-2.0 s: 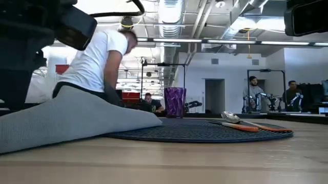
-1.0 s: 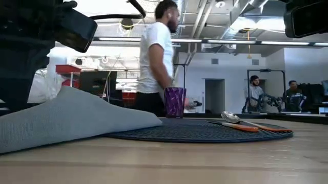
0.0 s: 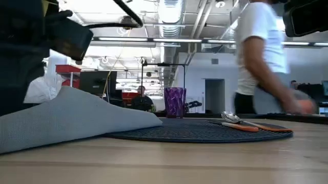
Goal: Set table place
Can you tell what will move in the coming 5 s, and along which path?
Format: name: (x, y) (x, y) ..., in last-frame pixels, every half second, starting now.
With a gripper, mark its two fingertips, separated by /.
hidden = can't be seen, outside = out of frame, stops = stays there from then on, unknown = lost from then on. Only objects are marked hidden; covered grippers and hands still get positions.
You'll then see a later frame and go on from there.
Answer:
gray cloth napkin: (67, 122) (67, 122) (66, 122) (64, 121) (63, 122) (63, 124) (63, 126) stops
left gripper: (6, 122)/(2, 120) (5, 122)/(1, 120) (4, 118)/(1, 117) (1, 112)/(0, 111) outside outside outside outside (160, 36)/(157, 35) (147, 28)/(144, 27) (140, 28)/(137, 28)

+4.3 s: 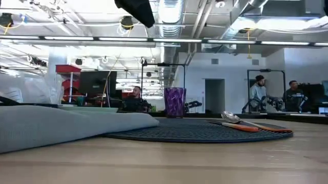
left gripper: (151, 28)/(148, 27) (141, 29)/(138, 28) (138, 28)/(135, 27) (138, 27)/(135, 27) (139, 28)/(136, 27) (141, 31)/(138, 30) (141, 32)/(138, 31) (142, 33)/(139, 32) (143, 34)/(140, 33) (143, 35)/(141, 34) (147, 33)/(144, 33)

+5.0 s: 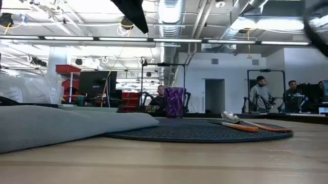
left gripper: (147, 33)/(144, 33) (147, 33)/(144, 33) (147, 34)/(144, 34) (142, 40)/(139, 40) (137, 46)/(134, 46) (133, 51)/(130, 51) (132, 50)/(129, 50) (128, 51)/(125, 51) (115, 56)/(110, 56) (100, 67)/(94, 69) (94, 74)/(88, 76)

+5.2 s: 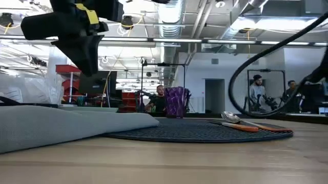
left gripper: (94, 74)/(88, 76) (94, 74)/(88, 76) (90, 76)/(84, 77) (91, 76)/(86, 77) (94, 75)/(90, 76) (97, 75)/(94, 75) (94, 74)/(89, 74) (90, 73)/(83, 73) (88, 76)/(79, 76) (97, 81)/(87, 81) (105, 84)/(95, 85)
right gripper: outside outside outside outside outside outside outside outside (231, 47)/(238, 57) (238, 46)/(243, 51) outside

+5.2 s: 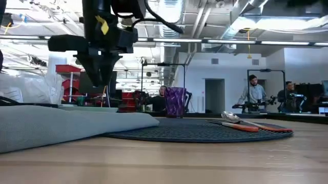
orange-handled fork: hidden hidden hidden hidden hidden hidden hidden hidden hidden (237, 37) (180, 34)
left gripper: (106, 85)/(96, 86) (107, 82)/(99, 84) (107, 80)/(101, 81) (108, 78)/(103, 78) (103, 81)/(98, 82) (98, 85)/(93, 85) (93, 88)/(89, 88) (88, 91)/(85, 90) (90, 80)/(87, 79) (95, 43)/(92, 42) (83, 29)/(81, 29)
right gripper: outside outside outside outside outside outside outside outside outside (232, 41)/(233, 38) (189, 43)/(186, 41)

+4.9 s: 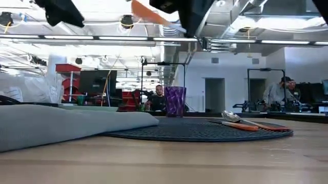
orange-handled fork: (182, 30) (169, 49) (145, 47) (122, 56) (108, 107) (106, 120) stops
left gripper: (84, 27)/(81, 26) (82, 39)/(79, 39) (88, 50)/(85, 50) (94, 56)/(92, 56) (91, 59)/(88, 59) (65, 58)/(61, 58) (86, 69)/(73, 67) (120, 83)/(96, 78) (144, 95)/(110, 87) (153, 101)/(112, 92) (162, 108)/(114, 97)
right gripper: (190, 37)/(187, 35) (187, 67)/(184, 64) (163, 61)/(160, 58) (139, 68)/(137, 64) (122, 94)/(124, 90) (168, 60)/(187, 59) outside outside outside outside outside

